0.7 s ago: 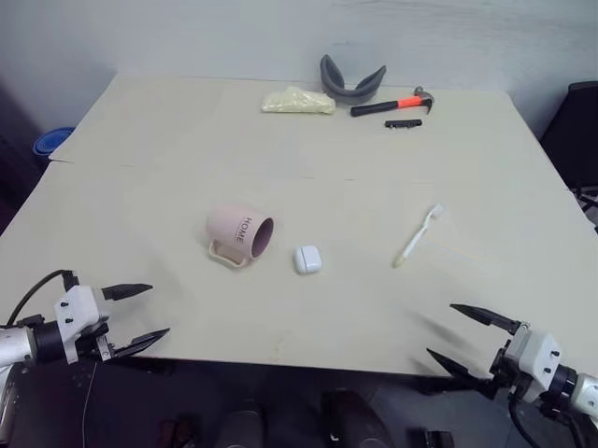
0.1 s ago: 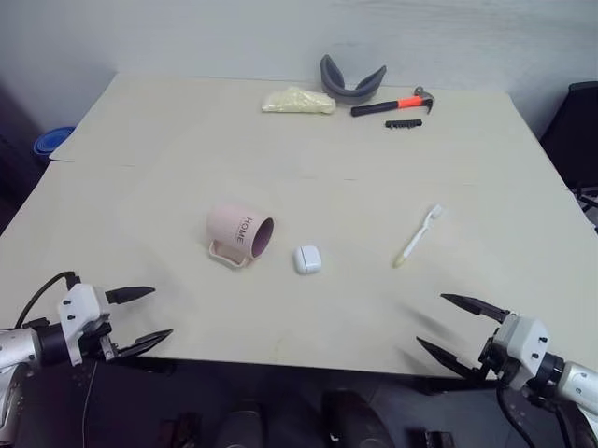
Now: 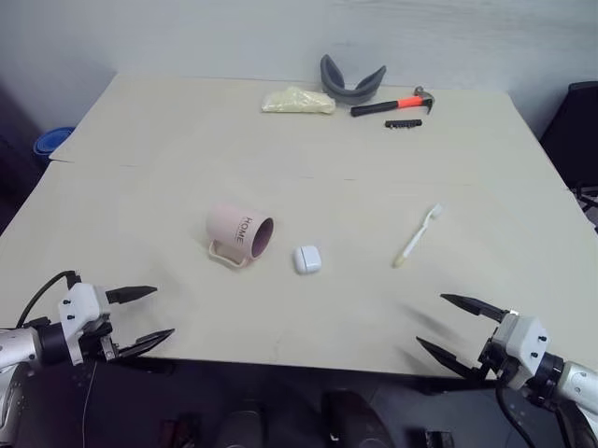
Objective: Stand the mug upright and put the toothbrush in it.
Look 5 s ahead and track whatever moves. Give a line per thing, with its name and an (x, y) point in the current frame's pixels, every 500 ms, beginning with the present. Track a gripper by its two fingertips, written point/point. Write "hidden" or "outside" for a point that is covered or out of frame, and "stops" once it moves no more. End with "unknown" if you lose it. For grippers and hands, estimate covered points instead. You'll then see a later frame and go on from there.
pink mug: (239, 234) (233, 235) (228, 234) (224, 234) (229, 233) (236, 233) (227, 236) (230, 236) (236, 234) (263, 234) (316, 242)
white earbud case: (307, 259) (302, 259) (299, 257) (293, 256) (352, 244) (480, 241) (529, 270) (532, 274) (540, 280) (549, 286) (552, 288)
white toothbrush: (419, 235) (412, 233) (408, 231) (405, 228) (411, 230) (418, 233) (407, 229) (410, 232) (416, 234) (425, 236) (427, 237)
left gripper: (158, 288)/(176, 329) (165, 288)/(182, 327) (180, 285)/(196, 325) (192, 284)/(207, 325) (205, 283)/(219, 327) (225, 281)/(236, 327) (179, 282)/(192, 323) (149, 271)/(162, 312) (221, 252)/(219, 289) (261, 256)/(259, 274) (316, 268)/(319, 278)
right gripper: (440, 295)/(416, 337) (403, 276)/(387, 320) (341, 249)/(334, 290) (290, 235)/(290, 269) (353, 230)/(346, 260) (491, 227)/(469, 256) (505, 266)/(479, 303) (428, 282)/(409, 331) (410, 269)/(389, 317) (416, 266)/(390, 310) (440, 259)/(407, 300)

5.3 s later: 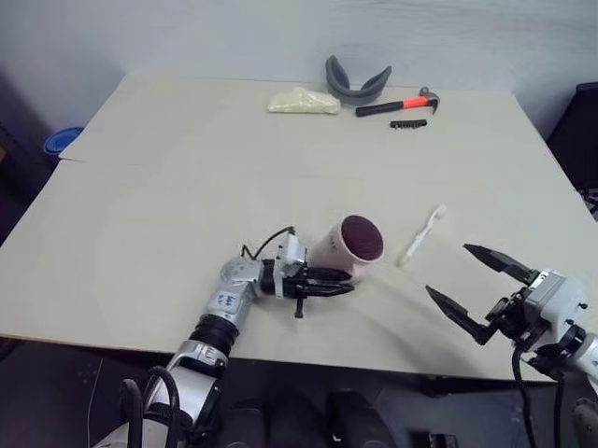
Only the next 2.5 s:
pink mug: (348, 248) (334, 233) (330, 231) (333, 230) (335, 230) (324, 230)
white earbud case: (547, 285) (545, 283) (539, 278) hidden hidden (535, 273)
white toothbrush: (422, 235) (422, 235) (417, 233) (420, 232) (423, 229) (327, 127)
left gripper: (352, 276)/(355, 288) (283, 243)/(291, 276) (204, 228)/(218, 268) (235, 231)/(246, 280) (229, 227)/(239, 279) (222, 233)/(239, 274)
right gripper: (462, 245)/(425, 286) (475, 256)/(436, 292) (487, 273)/(451, 296) (407, 230)/(405, 233) (420, 227)/(417, 231) (334, 142)/(319, 148)

